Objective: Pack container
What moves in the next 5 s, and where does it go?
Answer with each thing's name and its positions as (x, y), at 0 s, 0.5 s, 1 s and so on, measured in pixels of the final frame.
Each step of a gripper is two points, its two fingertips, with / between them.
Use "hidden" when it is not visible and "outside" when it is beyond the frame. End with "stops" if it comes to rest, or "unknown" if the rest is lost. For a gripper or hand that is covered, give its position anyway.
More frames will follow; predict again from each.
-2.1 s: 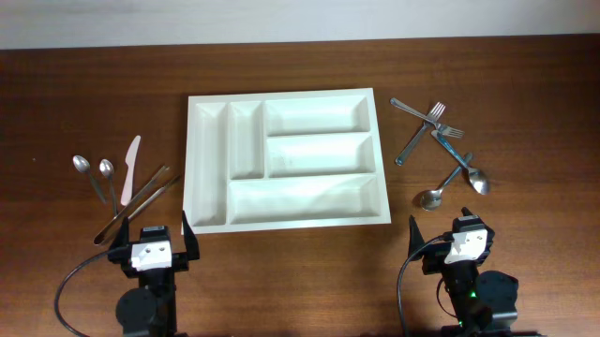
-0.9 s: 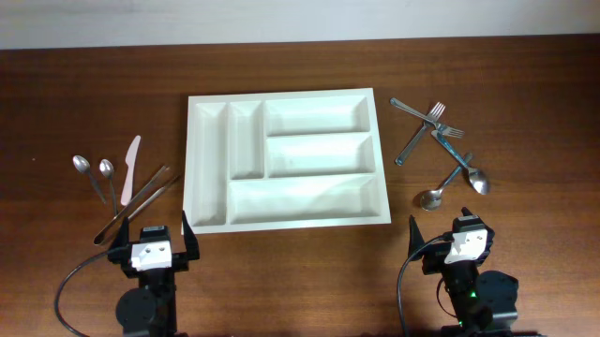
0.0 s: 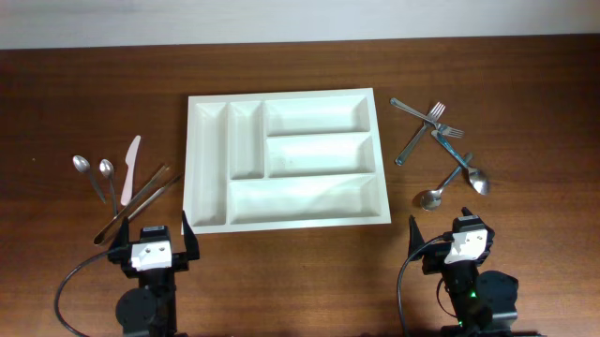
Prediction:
robot's right gripper: (412, 217)/(460, 210) (417, 210)/(463, 206) (427, 169)/(481, 172) (405, 116)/(453, 118) (465, 130)/(517, 134) (446, 141)/(488, 136) (428, 151)/(462, 142) (422, 160)/(453, 152) (426, 159)/(457, 151) (435, 155)/(466, 148) (437, 157)/(460, 152)

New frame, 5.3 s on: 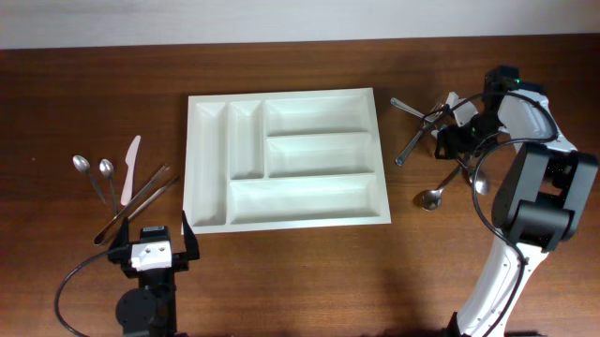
large metal spoon: (462, 165) (462, 165) (463, 164) (466, 162) (460, 165) (454, 162) (446, 147) (438, 132) (386, 138) (322, 150) (314, 164)
metal fork: (427, 118) (427, 118) (428, 117) (429, 115) (430, 114) (430, 111) (429, 104) (428, 97) stops
metal fork: (421, 133) (421, 133) (421, 133) (421, 133) (422, 131) (421, 127) (418, 119) (416, 111) stops
robot's right gripper: (437, 157)/(459, 152) (443, 154)/(457, 152) (447, 151)/(460, 149) (457, 150)/(461, 149) (456, 150)/(457, 150) (440, 157)/(440, 157) (432, 121)/(433, 121) (429, 117)/(429, 117) (365, 115)/(365, 114) (312, 134)/(312, 134) (308, 140)/(309, 130)

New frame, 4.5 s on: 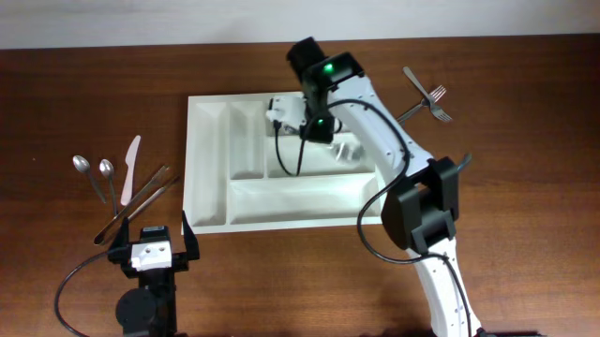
large metal spoon: (322, 150) (314, 164) stops
robot's right gripper: (312, 134)/(312, 134) (308, 140)/(309, 130) (334, 111)/(362, 91) (388, 65)/(418, 64) (410, 71)/(440, 73) (437, 104)/(466, 110) (438, 99)/(461, 109) (430, 109)/(450, 121) (429, 114)/(448, 125) (431, 111)/(447, 121) (417, 113)/(433, 122)

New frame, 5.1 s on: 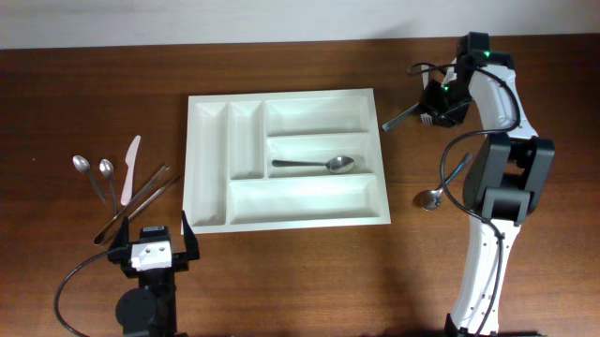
metal fork: (426, 95) (420, 96) (417, 96) (419, 96) (413, 98) (406, 101) (394, 104) stops
robot's right gripper: (415, 113)/(429, 121) (418, 116)/(425, 120) (421, 118)/(422, 119) (415, 115)/(422, 119) (401, 118)/(408, 122) (400, 125)/(406, 128) (400, 128)/(405, 131) (401, 132)/(401, 132) (395, 122)/(404, 127) (393, 95)/(410, 100) (398, 80)/(417, 84)

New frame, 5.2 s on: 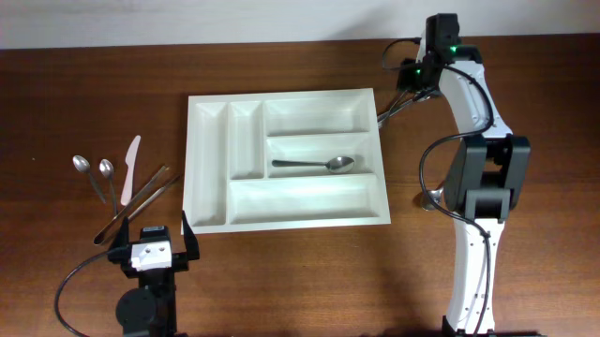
metal fork: (397, 104) (397, 104) (397, 104) (399, 111) (408, 117) (416, 119) (417, 113) (416, 96) (350, 96) (317, 100) (316, 114)
metal fork: (411, 104) (411, 104) (412, 106) (414, 113) (416, 118) (417, 121) stops
robot's right gripper: (399, 84)/(417, 88) (391, 88)/(409, 91) (393, 96)/(407, 99) (398, 107)/(410, 109) (411, 113)/(415, 114) (415, 114)/(415, 114) (419, 107)/(420, 107) (406, 84)/(406, 84) (330, 91)/(331, 91) (305, 97)/(305, 97) (306, 115)/(307, 103)

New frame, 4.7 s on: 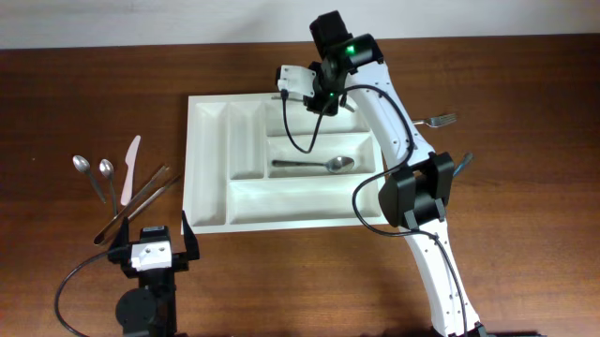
metal fork: (315, 102) (316, 123) (316, 123) (316, 123) (316, 123) (316, 123) (316, 123) (316, 123) (314, 122) stops
metal fork: (418, 123) (418, 123) (418, 123) (418, 123) (418, 123) (418, 123) (418, 123) (411, 123) (403, 123) (396, 123) (421, 125)
robot's right gripper: (306, 105)/(306, 105) (303, 113)/(306, 96) (294, 98)/(323, 75) (381, 79)/(409, 84) (443, 89)/(472, 102) (435, 104)/(463, 113) (437, 117)/(462, 127) (426, 109)/(443, 120) (429, 121)/(430, 122) (428, 120)/(428, 120) (452, 125)/(452, 125)

